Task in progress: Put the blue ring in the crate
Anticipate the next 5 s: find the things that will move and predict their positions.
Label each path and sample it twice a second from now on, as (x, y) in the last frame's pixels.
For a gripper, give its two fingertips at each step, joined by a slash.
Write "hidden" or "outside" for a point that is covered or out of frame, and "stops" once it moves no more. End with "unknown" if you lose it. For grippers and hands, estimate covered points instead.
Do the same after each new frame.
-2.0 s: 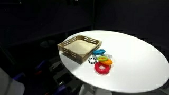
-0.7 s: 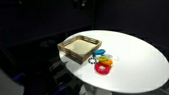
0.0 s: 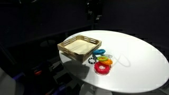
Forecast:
blue ring: (99, 52) (99, 52) (99, 52) (99, 52) (99, 52) (99, 52) (99, 52) (100, 52) (100, 52) (103, 49) (103, 42)
gripper: (96, 24)/(89, 21) (101, 32)/(94, 30) (100, 33)/(94, 30) (104, 42)/(98, 39) (105, 49)/(100, 45) (104, 53)/(99, 49) (104, 55)/(99, 51) (104, 55)/(100, 52) (103, 54)/(101, 53) (105, 51)/(104, 50) (105, 44)/(104, 43)

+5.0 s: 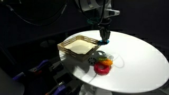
blue ring: (103, 42) (96, 40) (90, 39) (87, 41) (86, 43) (84, 46) (84, 47) stops
gripper: (105, 44)/(104, 43) (98, 41)/(97, 40) (92, 41)/(91, 40) (88, 43)/(87, 42) (86, 46)/(84, 44) (85, 48)/(84, 46) (88, 48)/(85, 44) (91, 45)/(87, 41) (95, 40)/(88, 36) (99, 33)/(91, 30) (103, 22)/(93, 20)

